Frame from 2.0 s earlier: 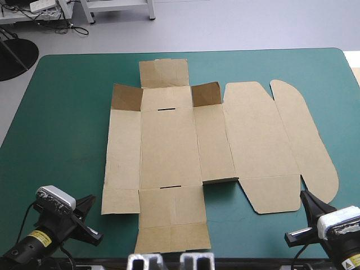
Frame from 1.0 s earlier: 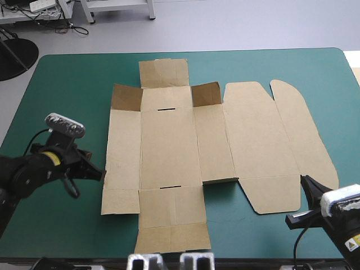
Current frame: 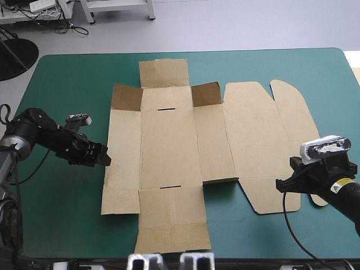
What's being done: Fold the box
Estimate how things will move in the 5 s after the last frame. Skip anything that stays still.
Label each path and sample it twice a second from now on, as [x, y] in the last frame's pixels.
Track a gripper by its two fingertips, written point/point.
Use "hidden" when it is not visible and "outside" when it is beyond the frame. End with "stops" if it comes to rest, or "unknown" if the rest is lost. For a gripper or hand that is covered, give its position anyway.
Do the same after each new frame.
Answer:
brown cardboard box: [207, 152] [207, 152] [211, 150] [222, 136] [216, 154] [206, 169] [198, 171] [190, 171] [182, 171] [170, 170] [168, 170]
left gripper: [110, 161]/[102, 169] [126, 166]/[117, 175] [131, 162]/[129, 165] [136, 125]/[134, 126] [141, 107]/[139, 106] [156, 107]/[155, 104] [159, 107]/[159, 104] [156, 107]/[156, 103] [153, 107]/[153, 102] [147, 105]/[147, 101] [145, 105]/[145, 101]
right gripper: [290, 159]/[295, 157] [290, 159]/[294, 157] [290, 159]/[294, 157] [290, 158]/[295, 156] [294, 134]/[298, 131] [285, 79]/[289, 77] [272, 70]/[275, 69] [258, 81]/[261, 79] [244, 90]/[247, 89] [229, 90]/[231, 88] [223, 105]/[225, 102]

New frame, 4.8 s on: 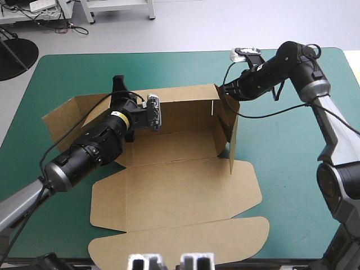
brown cardboard box: [168, 170] [167, 170] [167, 170] [167, 170] [169, 170] [173, 171] [180, 169] [192, 177] [211, 180] [217, 180] [217, 175]
left gripper: [145, 105]/[145, 101] [145, 105]/[145, 101] [145, 105]/[145, 101] [145, 105]/[145, 101] [149, 106]/[149, 101] [156, 119]/[153, 106] [164, 125]/[161, 103] [122, 102]/[110, 80] [85, 93]/[71, 83] [78, 99]/[65, 93] [79, 96]/[66, 90]
right gripper: [223, 90]/[225, 88] [224, 121]/[226, 117] [223, 127]/[225, 122] [215, 140]/[224, 126] [207, 137]/[218, 126] [212, 122]/[217, 120] [213, 109]/[216, 107] [221, 110]/[225, 108] [243, 111]/[246, 110] [244, 114]/[248, 113] [234, 112]/[241, 110]

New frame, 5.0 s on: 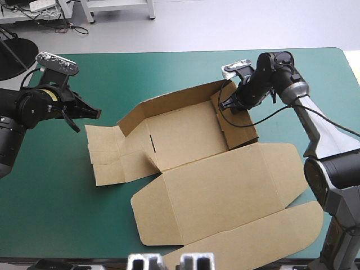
brown cardboard box: [217, 174] [214, 173] [213, 172] [210, 169] [218, 141] [234, 108] [229, 106] [237, 108] [250, 112] [242, 110] [234, 108]
left gripper: [79, 96]/[66, 90] [77, 95]/[65, 90] [76, 95]/[64, 89] [78, 95]/[66, 90] [65, 90]/[52, 85] [63, 84]/[52, 80] [109, 88]/[106, 84] [140, 85]/[139, 81] [167, 81]/[166, 76] [167, 75]/[165, 70] [165, 70]/[163, 64]
right gripper: [233, 112]/[241, 110] [233, 113]/[246, 110] [232, 119]/[248, 114] [234, 126]/[243, 123] [260, 93]/[265, 92] [294, 63]/[299, 61] [292, 62]/[297, 60] [294, 63]/[298, 61] [296, 64]/[300, 62] [287, 62]/[292, 61] [278, 60]/[283, 59]

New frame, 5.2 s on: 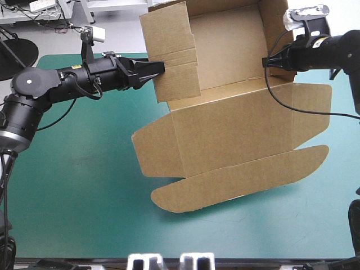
brown cardboard box: [230, 107] [200, 106] [175, 110] [167, 111] [162, 110] [177, 119] [207, 156] [199, 171] [195, 173] [192, 172] [189, 172]
left gripper: [164, 67]/[162, 61] [144, 70]/[139, 67] [127, 71]/[121, 69] [103, 67]/[98, 69] [101, 71]/[96, 71] [117, 77]/[113, 77] [149, 110]/[145, 111] [150, 130]/[144, 130] [151, 129]/[141, 129] [152, 125]/[138, 124] [153, 120]/[134, 119]
right gripper: [274, 60]/[278, 58] [242, 62]/[246, 60] [215, 67]/[220, 66] [208, 66]/[213, 65] [203, 64]/[208, 62] [217, 74]/[222, 72] [235, 105]/[240, 103] [232, 126]/[237, 126] [226, 129]/[237, 128] [219, 128]/[238, 126] [213, 126]/[239, 124]

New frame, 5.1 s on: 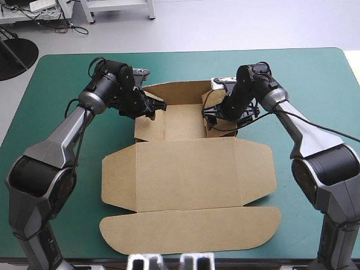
brown cardboard box: [188, 172] [187, 172] [185, 172] [185, 172] [195, 171] [238, 163] [298, 143] [311, 142] [316, 143] stops
left gripper: [153, 119]/[134, 118] [139, 100]/[122, 98] [124, 81]/[109, 79] [83, 114]/[70, 109] [76, 142]/[65, 137] [74, 141]/[64, 136] [74, 141]/[64, 136] [74, 141]/[64, 136] [74, 141]/[64, 136] [81, 151]/[71, 146] [97, 173]/[88, 168]
right gripper: [211, 126]/[240, 124] [223, 114]/[245, 110] [234, 102]/[251, 97] [225, 107]/[245, 104] [226, 116]/[243, 116] [261, 105]/[266, 104] [343, 99]/[347, 99] outside outside outside [291, 169]/[299, 165]

